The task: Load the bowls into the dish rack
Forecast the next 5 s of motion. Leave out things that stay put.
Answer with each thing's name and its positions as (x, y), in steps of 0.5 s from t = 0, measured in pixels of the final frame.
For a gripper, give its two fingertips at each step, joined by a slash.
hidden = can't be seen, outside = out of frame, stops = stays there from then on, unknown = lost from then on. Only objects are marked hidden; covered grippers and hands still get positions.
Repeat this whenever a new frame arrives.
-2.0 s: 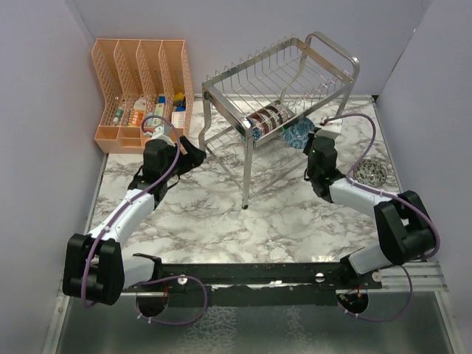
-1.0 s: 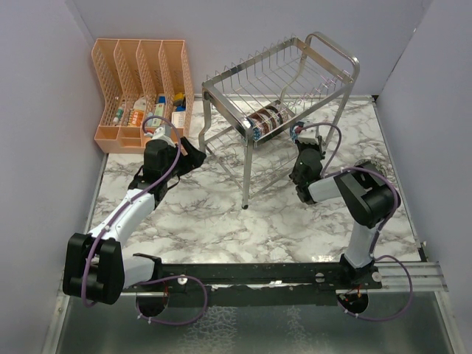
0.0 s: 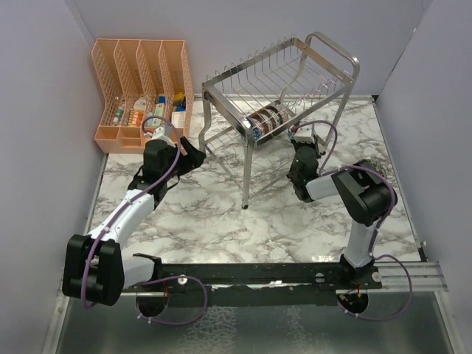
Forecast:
black-and-white floral bowl: (369, 173) (369, 173) (369, 173) (369, 173) (369, 173) hidden (368, 173) (367, 173) (362, 173) (335, 168) (308, 159)
robot's right gripper: (313, 135)/(316, 135) (304, 139)/(310, 139) (297, 139)/(318, 139) (295, 141)/(320, 142) (311, 154)/(336, 163) (347, 167)/(363, 182) (366, 178)/(375, 195) (370, 182)/(375, 193) (372, 188)/(373, 189) (360, 174)/(361, 176) (313, 163)/(315, 164)

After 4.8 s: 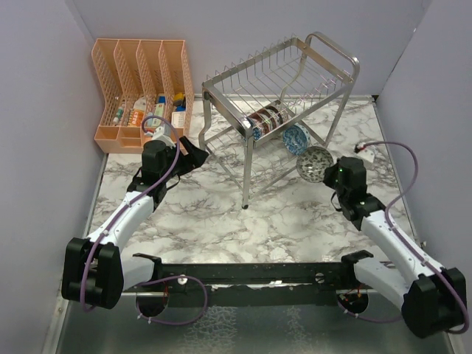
black-and-white floral bowl: (315, 164) (293, 149) (283, 141) (283, 141) (284, 143) (285, 144) (285, 144) (284, 143) (281, 142) stops
robot's right gripper: (329, 169)/(330, 170) (302, 148)/(303, 148) (301, 137)/(303, 136) (298, 138)/(300, 138) (296, 142)/(297, 142) (292, 138)/(294, 138) (291, 142)/(298, 140) (294, 135)/(304, 134) (285, 143)/(299, 142) (282, 163)/(296, 164) (281, 166)/(293, 171)

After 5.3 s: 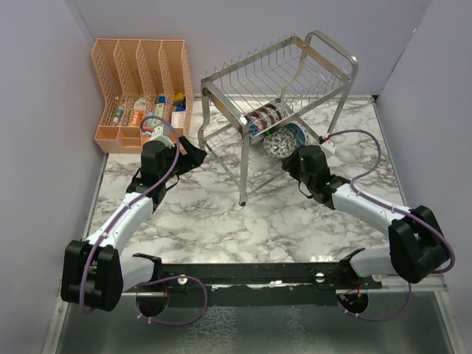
robot's right gripper: (285, 160)/(294, 166) (288, 156)/(295, 162) (289, 152)/(295, 157) (289, 142)/(295, 147) (291, 138)/(297, 144) (291, 142)/(298, 148) (293, 139)/(301, 146) (290, 143)/(298, 149) (292, 145)/(294, 146) (299, 144)/(300, 144) (292, 136)/(293, 136)

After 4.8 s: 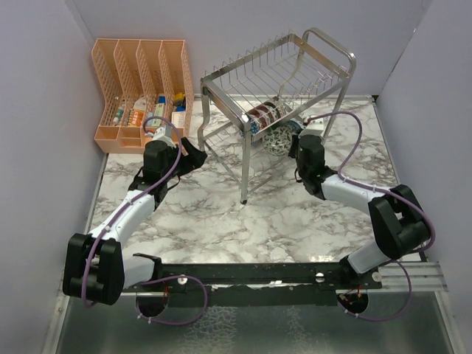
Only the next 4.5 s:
robot's left gripper: (190, 160)/(206, 154) (190, 160)/(206, 154) (190, 161)/(206, 155) (190, 161)/(206, 155) (190, 161)/(206, 155) (190, 161)/(206, 155) (189, 162)/(207, 155) (187, 162)/(206, 155) (180, 167)/(201, 158) (172, 169)/(194, 160)
robot's right gripper: (294, 137)/(296, 137) (298, 132)/(299, 132) (303, 139)/(304, 139) (298, 134)/(299, 134) (293, 134)/(294, 134) (284, 141)/(293, 138) (285, 134)/(305, 131) (279, 142)/(303, 138) (283, 167)/(310, 165) (289, 174)/(317, 173)

